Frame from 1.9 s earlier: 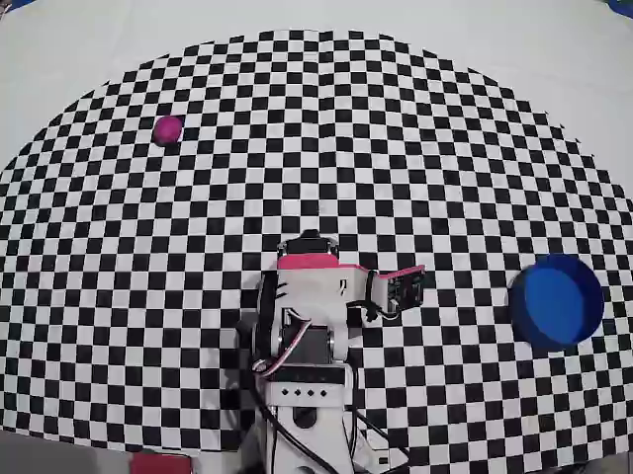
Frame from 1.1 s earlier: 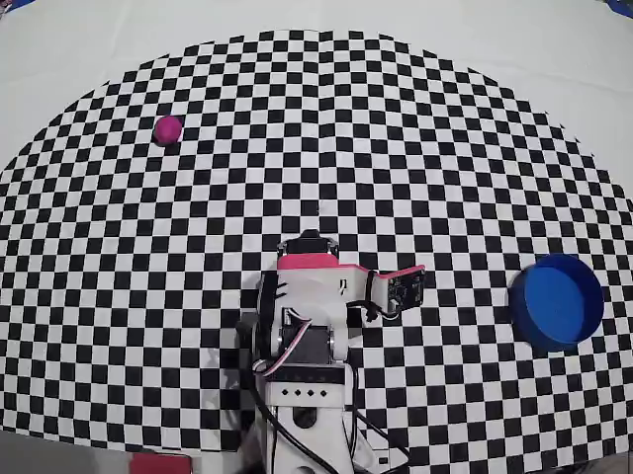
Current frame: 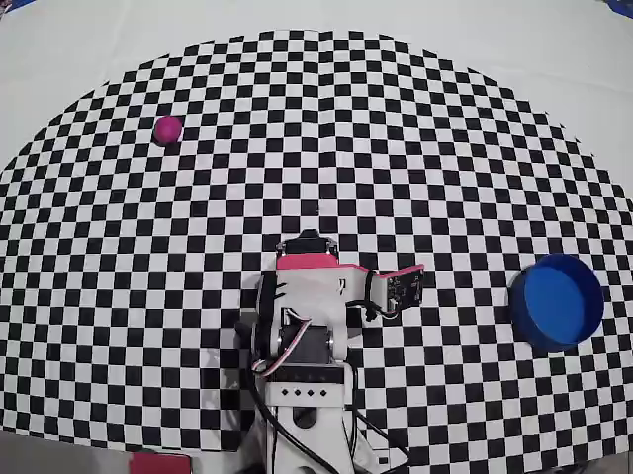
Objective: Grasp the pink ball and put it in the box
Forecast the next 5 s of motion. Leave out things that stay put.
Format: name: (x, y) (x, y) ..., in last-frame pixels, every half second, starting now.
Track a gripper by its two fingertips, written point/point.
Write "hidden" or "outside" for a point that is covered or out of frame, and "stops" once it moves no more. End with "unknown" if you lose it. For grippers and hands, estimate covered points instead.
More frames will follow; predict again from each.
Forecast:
gripper: (316, 212)/(316, 211) (315, 212)/(315, 211) (316, 212)/(316, 211) (316, 212)/(316, 211) (316, 212)/(316, 211) (316, 212)/(316, 211) (316, 212)/(316, 211) (317, 179)/(313, 168) (323, 145)/(281, 137) (324, 125)/(278, 127) (324, 124)/(278, 127)

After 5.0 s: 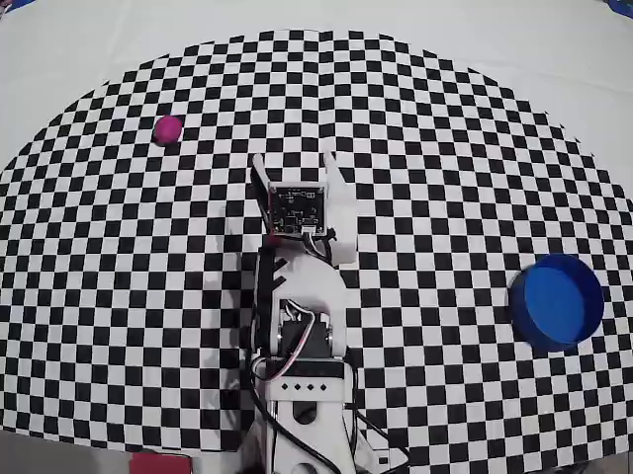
gripper: (324, 124)/(278, 127) (291, 125)/(245, 132) (247, 133)/(203, 147) (227, 138)/(185, 155) (226, 142)/(184, 158) (220, 146)/(179, 163) (218, 149)/(178, 167) (218, 150)/(179, 167) (215, 142)/(177, 159) (209, 125)/(172, 141) (206, 116)/(171, 132)

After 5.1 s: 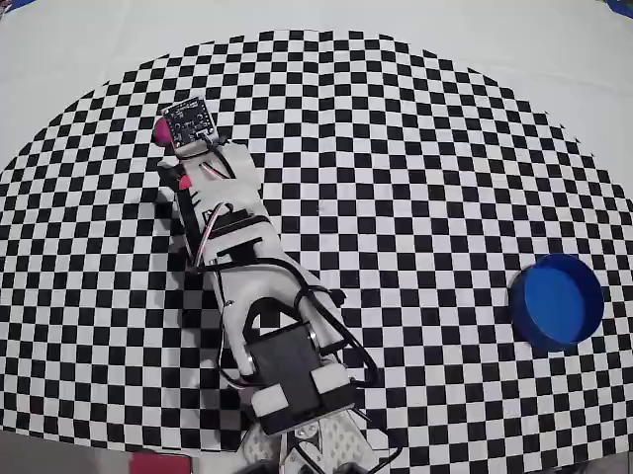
gripper: (204, 114)/(169, 130) (194, 108)/(160, 125) (193, 102)/(160, 118) (190, 95)/(158, 110) (188, 91)/(157, 107) (188, 90)/(157, 105) (185, 89)/(155, 104) (184, 87)/(154, 101) stops

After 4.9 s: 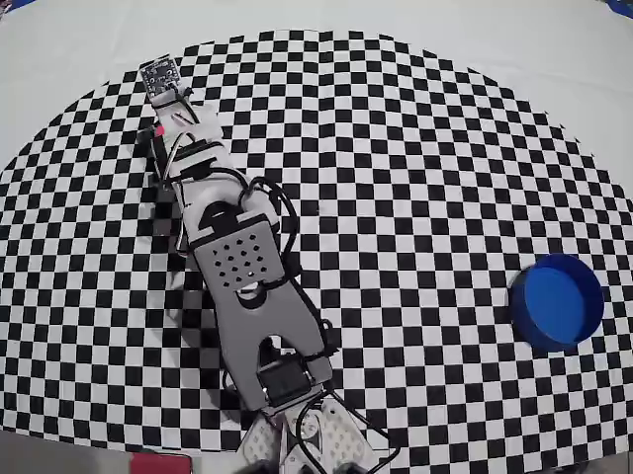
gripper: (180, 86)/(152, 101) (180, 84)/(151, 99) (179, 84)/(151, 99) (181, 88)/(152, 102) (182, 91)/(154, 106) (182, 92)/(168, 98) (185, 89)/(171, 95) (182, 75)/(168, 82) (187, 65)/(171, 72) (192, 61)/(176, 68) (204, 62)/(186, 70)

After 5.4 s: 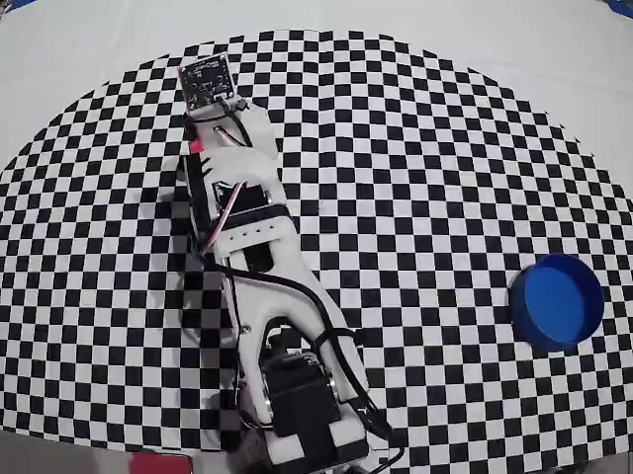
pink ball: hidden hidden hidden hidden hidden hidden (504, 215) (528, 238) (541, 271) (546, 291) (548, 297)
gripper: (222, 67)/(202, 74) (247, 73)/(227, 79) (290, 83)/(269, 87) (354, 90)/(332, 90) (412, 108)/(391, 103) (490, 147)/(471, 138) (537, 179)/(519, 166) (565, 204)/(549, 189) (580, 241)/(566, 225) (587, 270)/(575, 253) (589, 275)/(577, 258)

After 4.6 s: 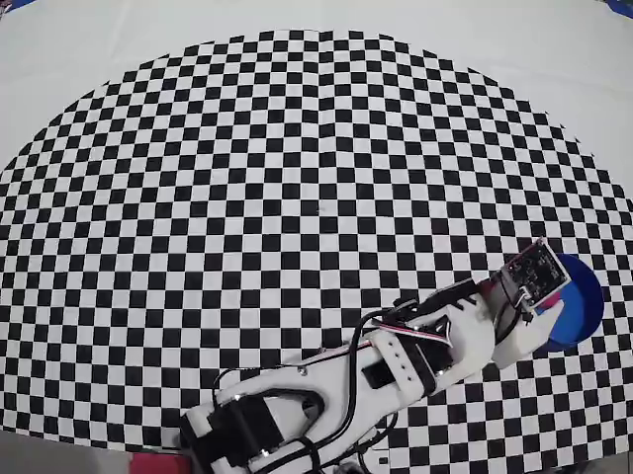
pink ball: (547, 294) (548, 298) (549, 300) (545, 303) (554, 299) (563, 293) (570, 289) (574, 287) hidden hidden hidden
gripper: (587, 272)/(575, 255) (589, 276)/(578, 259) (591, 278)/(580, 261) (589, 282)/(578, 265) (595, 279)/(584, 262) (602, 274)/(592, 258) (609, 270)/(598, 254) stops

